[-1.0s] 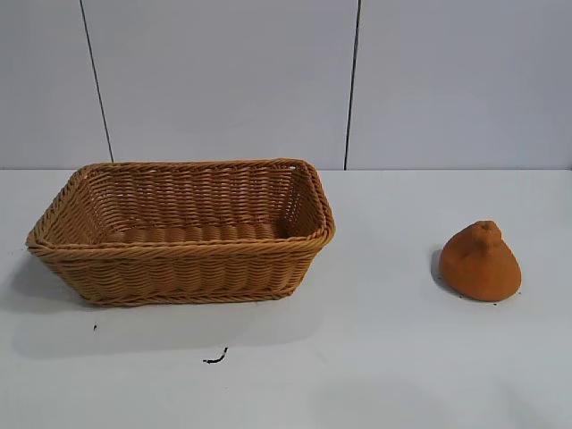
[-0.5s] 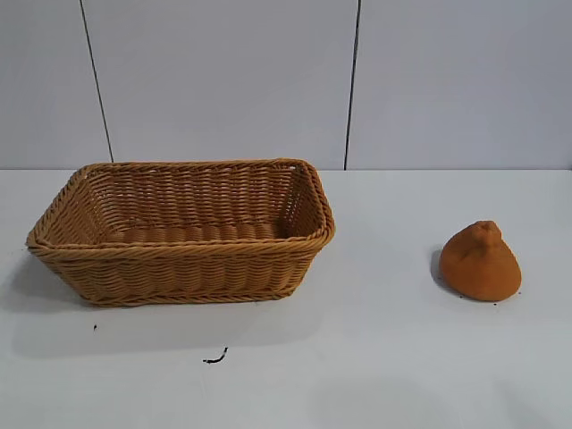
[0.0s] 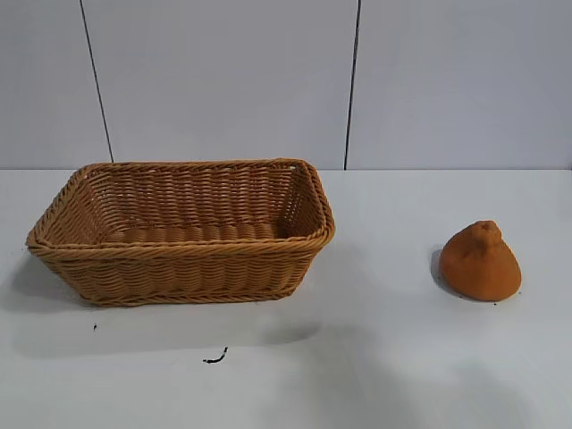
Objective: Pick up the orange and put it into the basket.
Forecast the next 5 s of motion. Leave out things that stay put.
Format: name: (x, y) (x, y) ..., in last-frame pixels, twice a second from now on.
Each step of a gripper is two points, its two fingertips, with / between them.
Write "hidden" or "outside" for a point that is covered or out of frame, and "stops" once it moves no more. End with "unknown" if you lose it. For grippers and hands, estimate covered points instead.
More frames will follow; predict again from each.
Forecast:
orange with a knobbed top: (481, 263) (481, 263) (481, 263) (483, 256) (450, 205) (395, 131) (341, 110) (288, 171) (234, 232) stops
black robot gripper: outside (510, 132)/(570, 140) (461, 242)/(548, 251) (471, 263)/(522, 254) (443, 216)/(479, 199) (388, 143)/(425, 122) (328, 117)/(373, 98) (263, 165)/(324, 152) (197, 213)/(274, 206) (289, 143)/(367, 136) (434, 116)/(515, 119)

